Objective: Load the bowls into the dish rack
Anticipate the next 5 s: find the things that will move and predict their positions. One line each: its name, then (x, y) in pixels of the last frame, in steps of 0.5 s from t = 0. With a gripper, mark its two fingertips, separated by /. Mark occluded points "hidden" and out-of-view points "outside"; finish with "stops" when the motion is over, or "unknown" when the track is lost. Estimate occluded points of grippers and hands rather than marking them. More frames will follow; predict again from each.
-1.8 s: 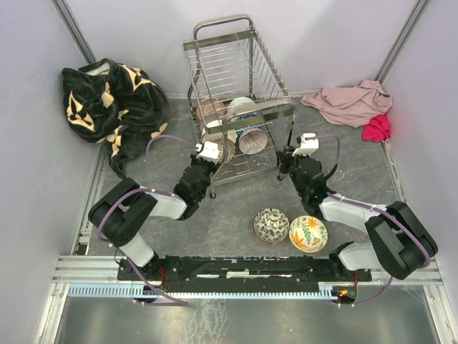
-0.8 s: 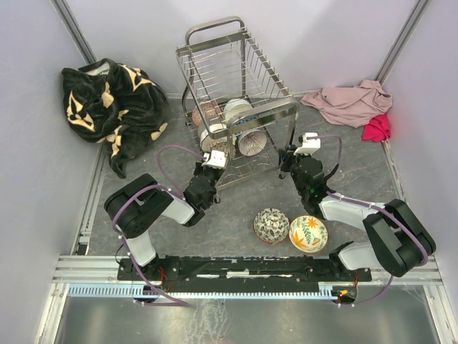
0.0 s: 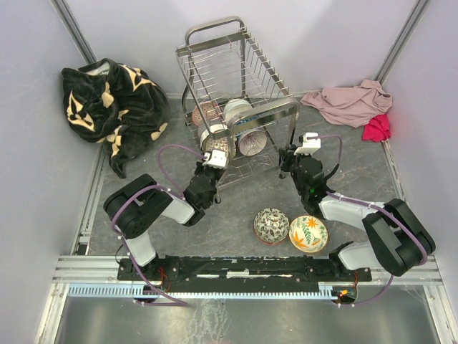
steel two-tier dish rack: (237, 109) (237, 110) (236, 112) (234, 114) (232, 116) (229, 118) (228, 118) (228, 118) (225, 115) stops
brown lattice-patterned bowl: (220, 146) (219, 148) (218, 150) (217, 154) (216, 157) (212, 158) (211, 158) (209, 158) (210, 161) (206, 159) (205, 157)
purple striped bowl: (252, 142) (252, 144) (251, 145) (250, 148) (248, 150) (247, 152) (246, 152) (246, 152) (242, 150) stops
pink patterned bowl: (206, 114) (205, 115) (205, 117) (205, 118) (205, 120) (204, 120) (203, 119) (203, 118) (201, 116) (198, 116) (196, 117)
pale white bowl: (238, 112) (238, 113) (237, 115) (237, 116) (237, 118) (235, 119) (235, 119) (235, 119) (233, 117) (230, 116) (228, 116)
blue patterned bowl: (246, 126) (245, 128) (245, 129) (244, 131) (243, 133) (241, 134) (241, 134) (240, 134) (238, 133) (235, 132) (235, 130)
cream scalloped bowl: (217, 138) (216, 139) (215, 140) (215, 142) (215, 143) (212, 143) (212, 143) (211, 143) (208, 142) stops
grey bowl: (212, 128) (211, 130) (210, 131) (210, 132) (210, 133) (208, 133) (208, 133) (207, 133) (205, 131) (202, 131) (201, 132)
robot's left gripper: (210, 151)/(210, 151) (209, 152)/(212, 153) (209, 155)/(221, 158) (197, 154)/(210, 156) (197, 146)/(208, 146) (188, 156)/(198, 154) (193, 160)/(199, 159) (197, 160)/(197, 160) (197, 162)/(197, 162) (192, 158)/(192, 158) (189, 156)/(189, 156)
robot's right gripper: (279, 149)/(284, 149) (278, 150)/(285, 150) (280, 154)/(283, 153) (277, 158)/(280, 157) (274, 163)/(278, 162) (271, 165)/(275, 165) (272, 166)/(275, 166) (272, 166)/(275, 166) (267, 164)/(271, 164) (265, 162)/(269, 162) (265, 160)/(269, 160)

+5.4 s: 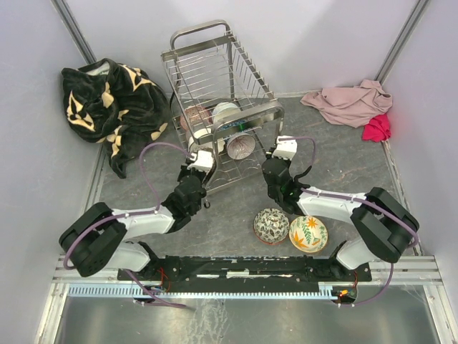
steel two-tier dish rack: (223, 113) (225, 113) (226, 113) (229, 113) (233, 115) (234, 118) (236, 120) stops
brown lattice-patterned bowl: (205, 156) (211, 154) (213, 153) (217, 154) (224, 154) (226, 157) (229, 161) stops
purple striped bowl: (241, 146) (244, 145) (245, 145) (247, 145) (251, 145) (253, 147) (256, 149) stops
pink patterned bowl: (195, 119) (196, 120) (196, 120) (197, 121) (199, 122) (200, 126) (201, 131) stops
pale white bowl: (227, 115) (228, 115) (228, 115) (229, 116) (231, 116) (232, 119) stops
blue patterned bowl: (235, 129) (237, 129) (238, 129) (239, 129) (241, 129) (243, 131) (245, 134) stops
cream scalloped bowl: (205, 142) (208, 142) (209, 143) (212, 143) (216, 145) (218, 148) (221, 152) stops
grey bowl: (200, 133) (203, 134) (203, 135) (205, 135) (209, 136) (210, 140) (213, 143) stops
robot's left gripper: (191, 159)/(191, 159) (198, 161)/(198, 161) (201, 158)/(201, 158) (202, 158)/(202, 158) (214, 158)/(214, 158) (216, 162)/(216, 162) (225, 162)/(225, 162) stops
robot's right gripper: (270, 155)/(274, 156) (276, 152)/(280, 153) (276, 152)/(281, 153) (277, 152)/(281, 153) (284, 150)/(289, 151) (284, 151)/(289, 152) (247, 189)/(257, 185) (251, 186)/(257, 185) (253, 169)/(259, 169) (247, 162)/(252, 162) (246, 160)/(250, 159)

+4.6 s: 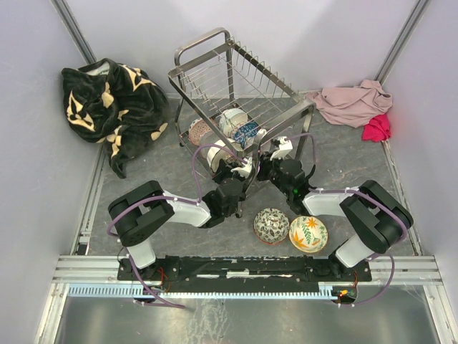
brown lattice-patterned bowl: (231, 163) (231, 163) (231, 163) (231, 163) (231, 163) (231, 164) (232, 166) (232, 168) (230, 171) stops
robot's left gripper: (225, 162)/(225, 162) (225, 162)/(225, 162) (225, 162)/(225, 162) (225, 162)/(225, 162) (224, 162)/(224, 162) (224, 161)/(224, 161) (223, 162)/(225, 163) (220, 168)/(226, 173) (217, 174)/(224, 180) (214, 175)/(227, 185) (213, 174)/(229, 182)

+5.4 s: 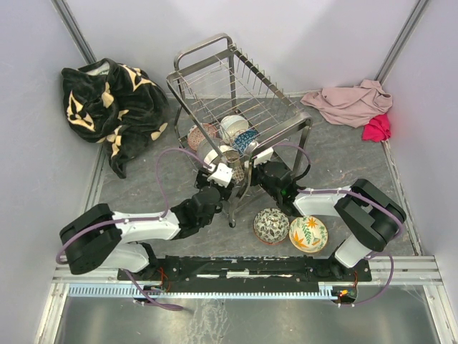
brown lattice-patterned bowl: (230, 173) (231, 174) (231, 175) (231, 178) (232, 181) (232, 181) (232, 181) (232, 181) (234, 179) (233, 178) (238, 181)
robot's left gripper: (209, 171)/(227, 177) (198, 172)/(217, 174) (192, 175)/(210, 174) (190, 174)/(208, 172) (189, 173)/(207, 171) (187, 170)/(205, 168) (183, 174)/(201, 171) (180, 177)/(201, 173) (182, 181)/(203, 177) (183, 182)/(204, 179) (187, 186)/(207, 183)
robot's right gripper: (245, 165)/(245, 165) (247, 167)/(247, 167) (248, 168)/(248, 168) (247, 172)/(247, 172) (246, 180)/(249, 176) (246, 180)/(260, 169) (255, 188)/(271, 178) (288, 176)/(307, 176) (294, 154)/(311, 155) (294, 147)/(295, 147) (307, 163)/(310, 162)

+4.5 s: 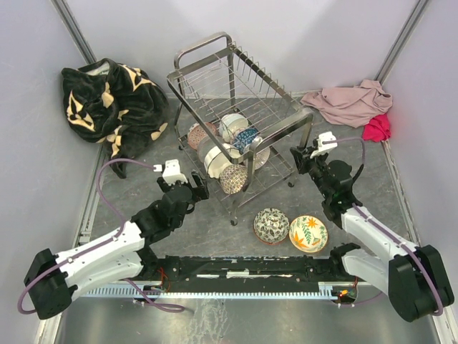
steel two-tier dish rack: (238, 126) (245, 128) (245, 125) (241, 121) (240, 121) (240, 119) (241, 117) (241, 115) (243, 113) (247, 112) (251, 110)
brown lattice-patterned bowl: (233, 178) (238, 181) (237, 178) (231, 173) (230, 173) (230, 171) (229, 168) (228, 166) (228, 163) (229, 160) (230, 157)
purple striped bowl: (258, 157) (264, 160) (263, 159) (257, 155) (257, 155) (257, 154) (256, 152) (256, 151) (257, 149) (259, 148) (261, 146)
pink patterned bowl: (202, 136) (209, 136) (211, 132) (208, 126) (208, 126) (209, 124) (210, 122) (211, 120) (214, 117) (220, 113) (225, 109)
pale white bowl: (234, 127) (241, 128) (244, 126) (241, 123) (241, 122) (242, 121) (243, 119) (244, 118) (247, 116) (252, 114) (256, 113)
blue patterned bowl: (247, 140) (254, 142) (254, 141) (249, 138) (249, 138) (249, 136) (250, 135) (250, 133) (252, 132) (256, 130) (259, 129)
cream scalloped bowl: (221, 160) (227, 161) (227, 158) (221, 152) (220, 152) (220, 150) (220, 148) (220, 145) (222, 142) (225, 139) (228, 136)
grey bowl: (213, 150) (219, 151) (220, 147) (216, 142) (215, 142) (216, 140) (216, 138) (216, 136) (218, 133) (223, 129) (227, 125)
robot's left gripper: (183, 183)/(204, 179) (187, 186)/(208, 183) (188, 186)/(207, 183) (191, 195)/(208, 192) (192, 198)/(208, 196) (198, 200)/(212, 199) (211, 209)/(227, 209) (212, 196)/(223, 195) (208, 185)/(219, 184) (207, 178)/(218, 176) (199, 177)/(210, 176)
robot's right gripper: (294, 147)/(295, 147) (307, 163)/(310, 163) (297, 153)/(303, 154) (291, 152)/(298, 155) (292, 154)/(300, 158) (288, 153)/(295, 157) (280, 159)/(290, 162) (284, 155)/(289, 156) (284, 160)/(289, 160) (281, 152)/(293, 152) (289, 176)/(307, 177)

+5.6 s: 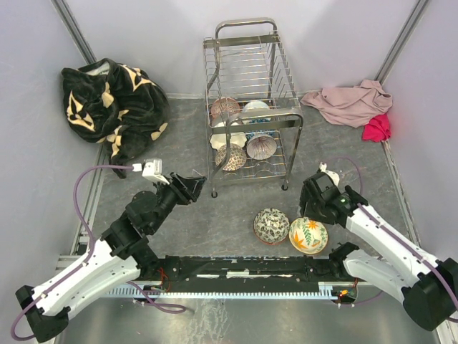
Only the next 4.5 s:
green leaf-patterned bowl: (271, 225) (271, 225) (271, 225) (271, 224) (270, 217) (290, 194) (311, 170) (310, 149) (289, 142) (277, 140)
robot's right gripper: (300, 214)/(318, 218) (300, 213)/(314, 218) (288, 213)/(296, 215) (282, 217)/(285, 217) (285, 211)/(285, 211) (296, 198)/(296, 198) (330, 170)/(330, 170) (326, 145)/(326, 145) (304, 131)/(304, 131) (292, 136)/(292, 136)

